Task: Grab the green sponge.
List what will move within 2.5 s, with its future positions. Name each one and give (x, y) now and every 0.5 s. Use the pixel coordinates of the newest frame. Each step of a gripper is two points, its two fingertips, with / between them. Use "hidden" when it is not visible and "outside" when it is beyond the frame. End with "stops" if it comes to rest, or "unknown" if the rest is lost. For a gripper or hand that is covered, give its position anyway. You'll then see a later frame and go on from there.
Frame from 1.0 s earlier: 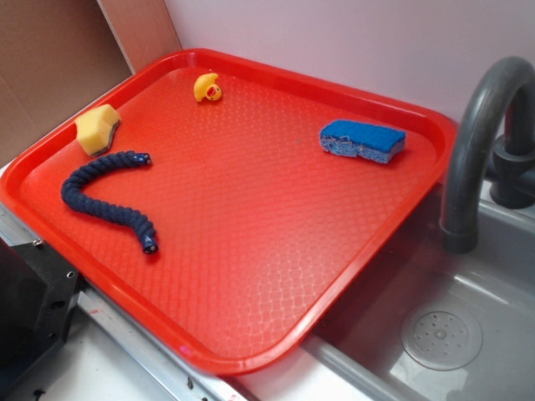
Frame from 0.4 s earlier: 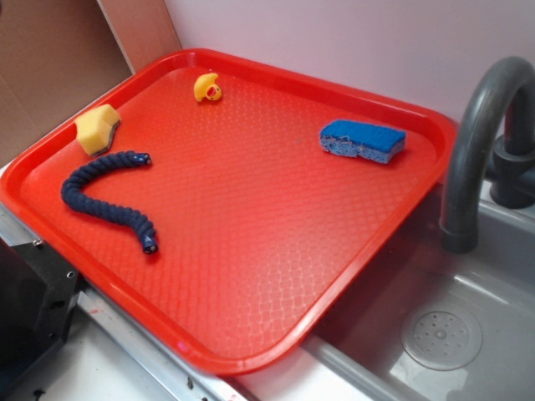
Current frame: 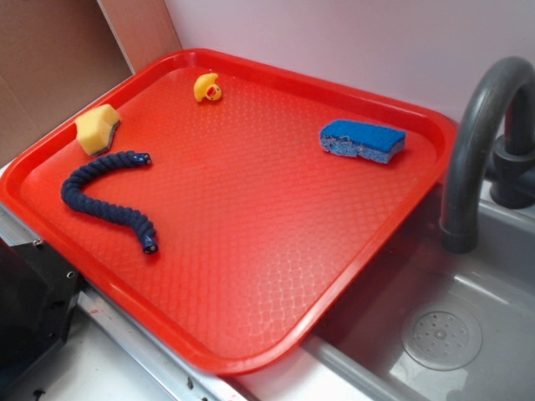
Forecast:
robot's right gripper: outside outside/(54, 35) (21, 92)/(80, 75) (55, 141)/(109, 132) (69, 144)/(114, 136) (73, 146)/(100, 141)

